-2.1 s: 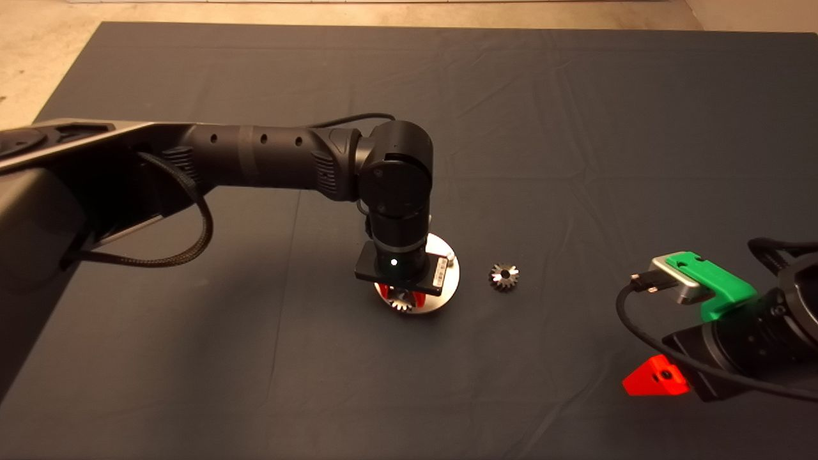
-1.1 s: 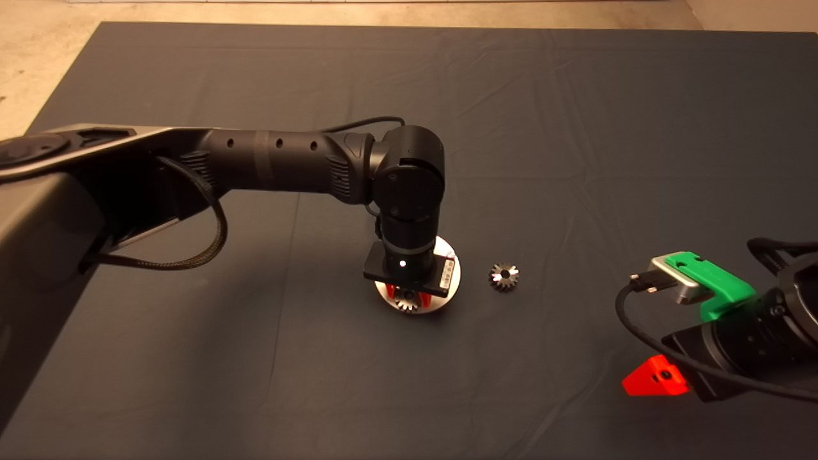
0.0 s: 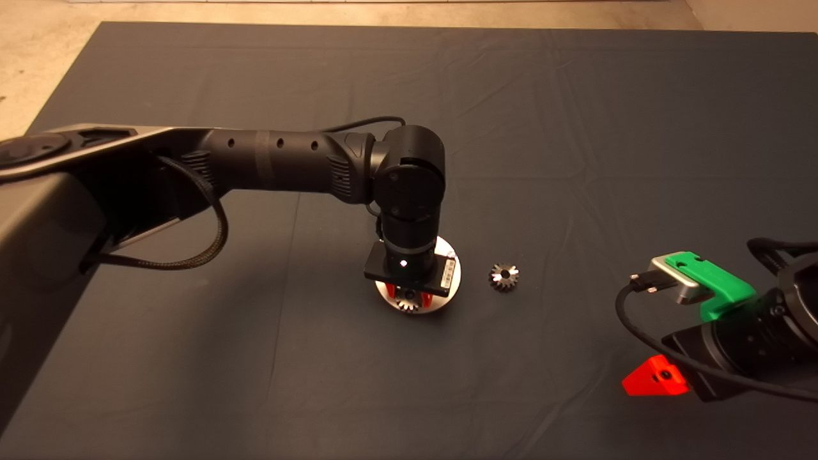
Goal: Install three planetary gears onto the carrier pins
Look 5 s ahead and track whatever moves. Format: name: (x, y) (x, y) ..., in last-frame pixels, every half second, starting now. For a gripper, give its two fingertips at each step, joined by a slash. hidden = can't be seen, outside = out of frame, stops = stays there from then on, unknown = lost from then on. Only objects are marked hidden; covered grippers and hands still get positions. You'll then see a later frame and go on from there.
robot's left gripper: (403, 300)/(425, 304) (402, 299)/(430, 305) (389, 263)/(425, 268) (360, 275)/(406, 278) (338, 314)/(394, 314) (329, 344)/(398, 340) (321, 360)/(397, 355) (316, 369)/(395, 364) (315, 369)/(393, 364) stops
robot's right gripper: (633, 386)/(706, 365) (633, 386)/(706, 365) (633, 386)/(706, 365) (631, 385)/(703, 364) (618, 384)/(688, 360) (610, 394)/(681, 373) (606, 392)/(677, 373) (605, 391)/(675, 372) (586, 348)/(653, 335) (545, 310)/(600, 292) (512, 305)/(561, 280)

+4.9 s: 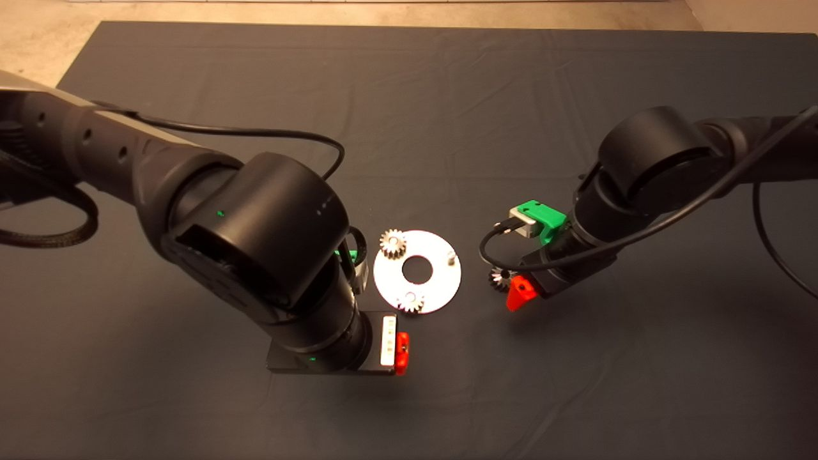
robot's left gripper: (314, 374)/(393, 370) (323, 380)/(403, 380) (326, 381)/(406, 383) (326, 381)/(406, 383) (326, 381)/(407, 383) (326, 381)/(407, 383) (326, 381)/(406, 384) (325, 383)/(406, 385) (324, 386)/(405, 390) stops
robot's right gripper: (516, 305)/(565, 280) (493, 296)/(537, 272) (482, 286)/(524, 260) (482, 282)/(523, 257) (485, 280)/(521, 258) (488, 283)/(520, 264) (491, 289)/(518, 273) (493, 288)/(516, 274) (495, 287)/(514, 275) (495, 284)/(513, 274) (493, 278)/(510, 267)

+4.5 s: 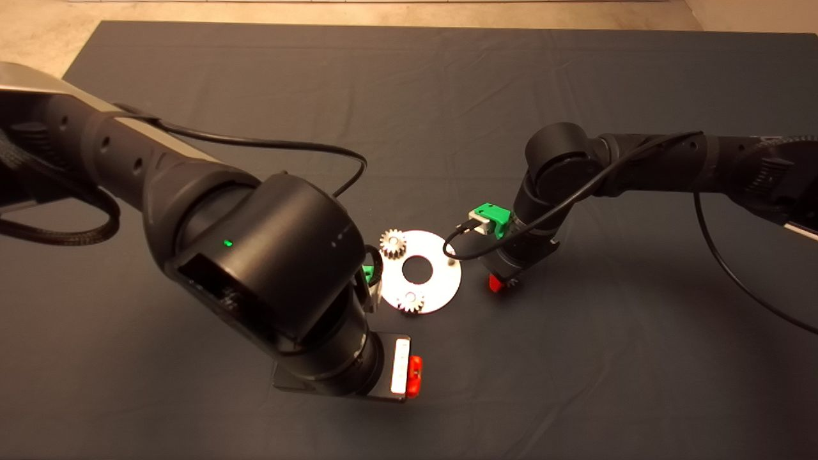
small silver gear: (505, 276) (503, 273) (502, 272) (501, 272) (492, 267) (485, 256) (478, 241) (463, 244) (463, 244) (456, 244) (453, 248)
robot's left gripper: (323, 389)/(405, 393) (322, 390)/(404, 394) (322, 392)/(404, 396) (322, 392)/(404, 396) (321, 393)/(403, 397) (319, 396)/(402, 400) (318, 396)/(401, 401) (318, 396)/(401, 401) (317, 399)/(400, 404) stops
robot's right gripper: (495, 284)/(513, 273) (493, 278)/(510, 267) (493, 277)/(508, 266) (493, 277)/(508, 266) (486, 276)/(500, 266) (481, 255)/(496, 245) (472, 247)/(487, 236) (457, 249)/(473, 240) (455, 251)/(471, 241) (450, 249)/(466, 240) (446, 251)/(462, 241)

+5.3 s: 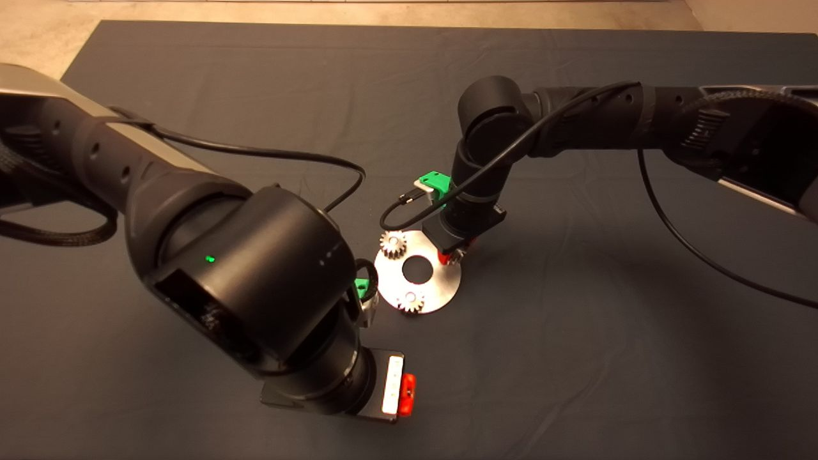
robot's right gripper: (445, 259)/(461, 250) (445, 262)/(461, 252) (445, 266)/(461, 256) (445, 267)/(461, 257) (445, 267)/(461, 257) (445, 267)/(461, 257) (444, 267)/(462, 256) (441, 268)/(464, 254) (441, 239)/(470, 221) (502, 284)/(542, 264) (620, 356)/(675, 340)

